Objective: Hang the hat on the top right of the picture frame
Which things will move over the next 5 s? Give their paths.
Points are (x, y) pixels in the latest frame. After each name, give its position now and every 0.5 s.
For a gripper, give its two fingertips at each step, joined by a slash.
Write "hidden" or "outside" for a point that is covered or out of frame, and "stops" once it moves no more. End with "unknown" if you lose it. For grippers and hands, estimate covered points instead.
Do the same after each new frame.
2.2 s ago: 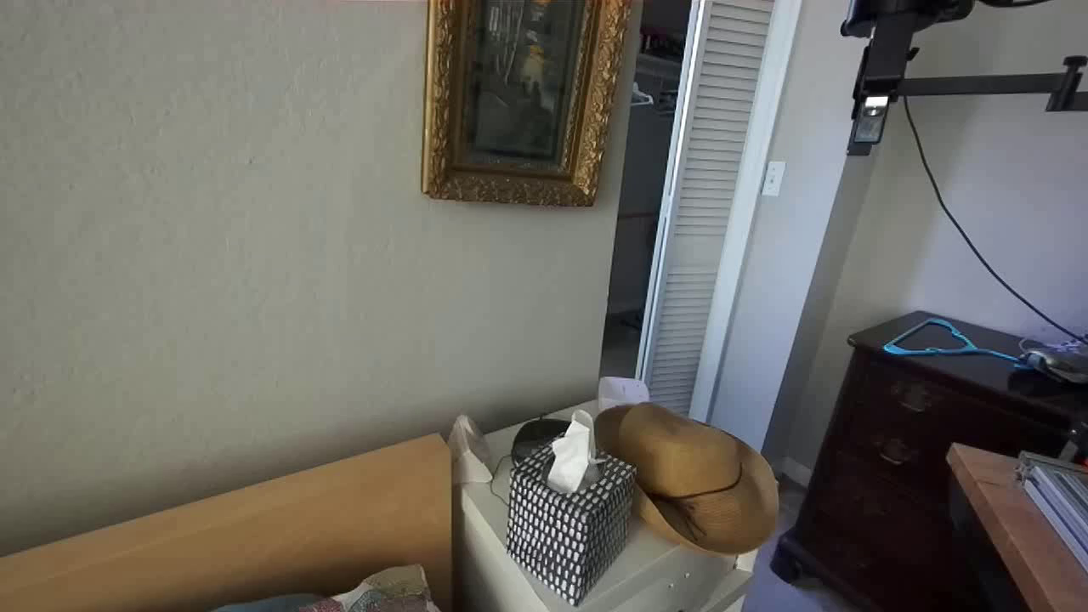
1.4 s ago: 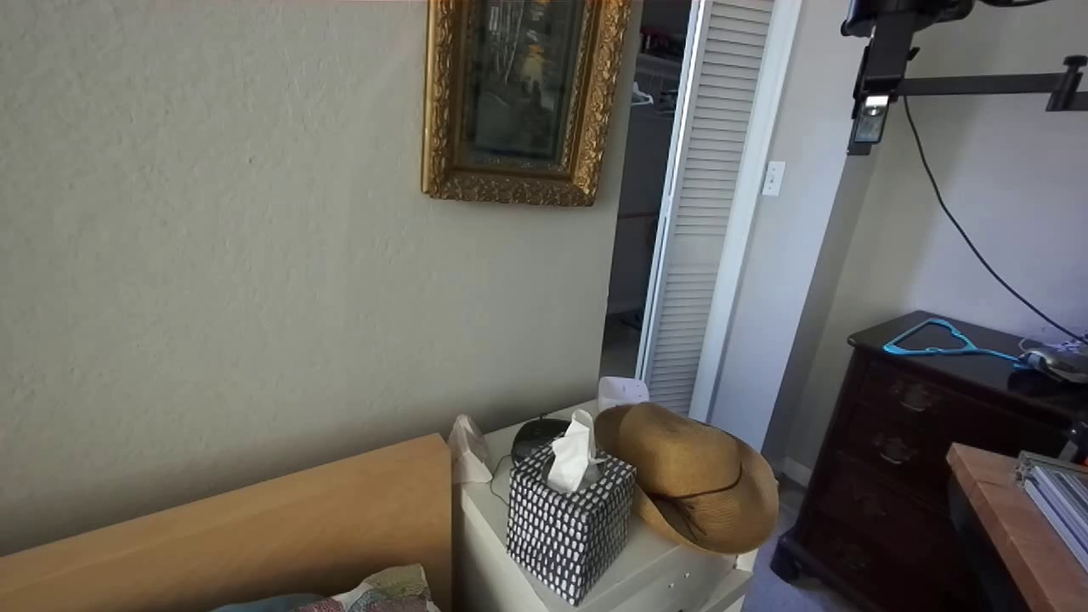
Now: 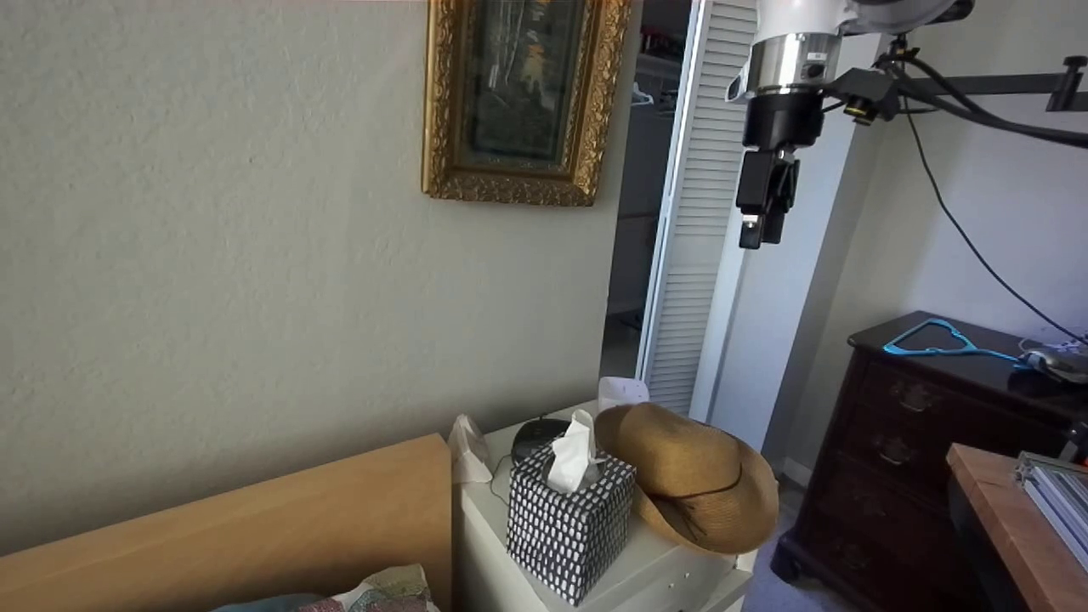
brown straw hat: (688, 476) (688, 476) (688, 476) (688, 476) (688, 476) (688, 476) (688, 476) (688, 476) (688, 476) (685, 460) (680, 421)
gripper: (770, 242)/(750, 248) (749, 288)/(725, 296) (739, 334)/(711, 347) (741, 361)/(711, 377) (738, 368)/(706, 385) (720, 389)/(688, 409) (703, 411)/(671, 434) (685, 427)/(661, 445) (670, 437)/(662, 443) (666, 423)/(664, 425) (683, 371)/(680, 372)

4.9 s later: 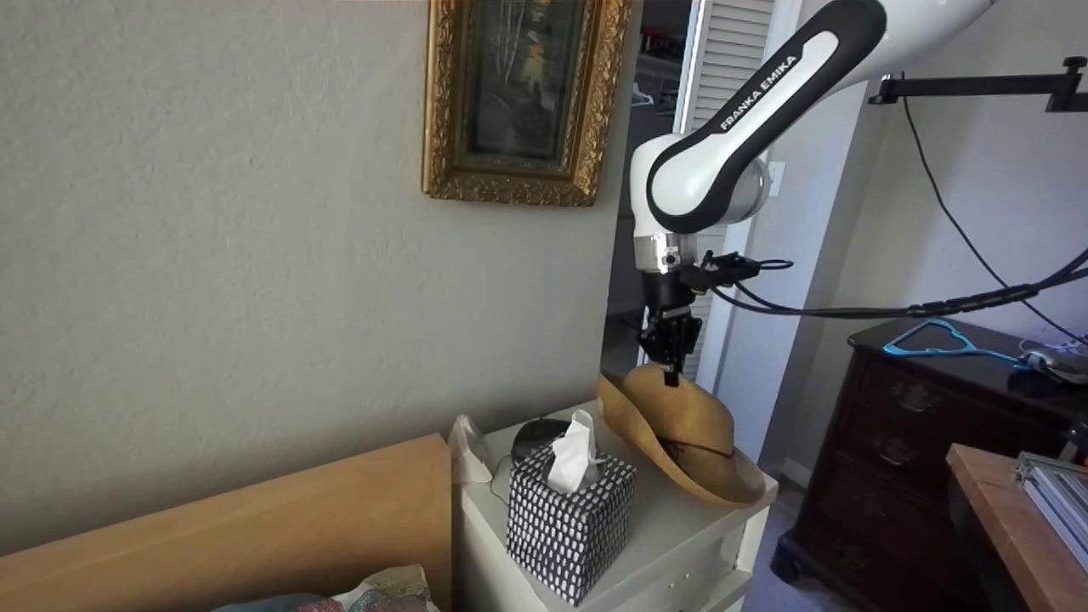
brown straw hat: (680, 435) (681, 381) (683, 327) (685, 273) (687, 248) (687, 242) (666, 174) (661, 111) (667, 66) (673, 22) hidden
gripper: (676, 385)/(674, 386) (698, 337)/(695, 337) (703, 285)/(700, 285) (706, 229)/(703, 228) (716, 204)/(714, 204) (713, 202)/(710, 202) (697, 138)/(694, 137) (698, 63)/(695, 61) outside outside outside

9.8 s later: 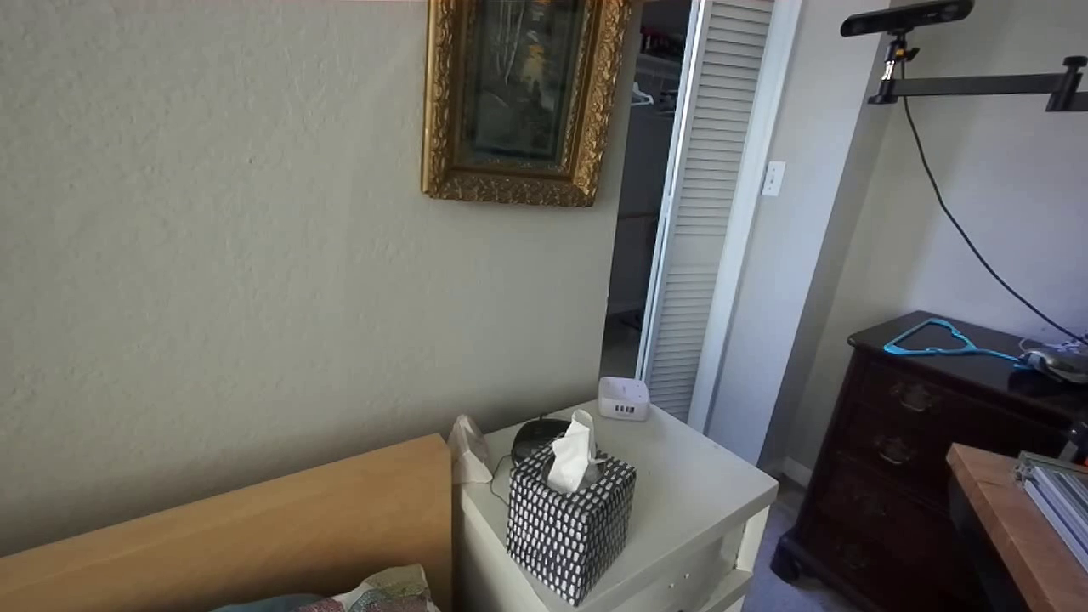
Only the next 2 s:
gripper: outside outside outside (796, 77)/(770, 66) (807, 107)/(784, 102)

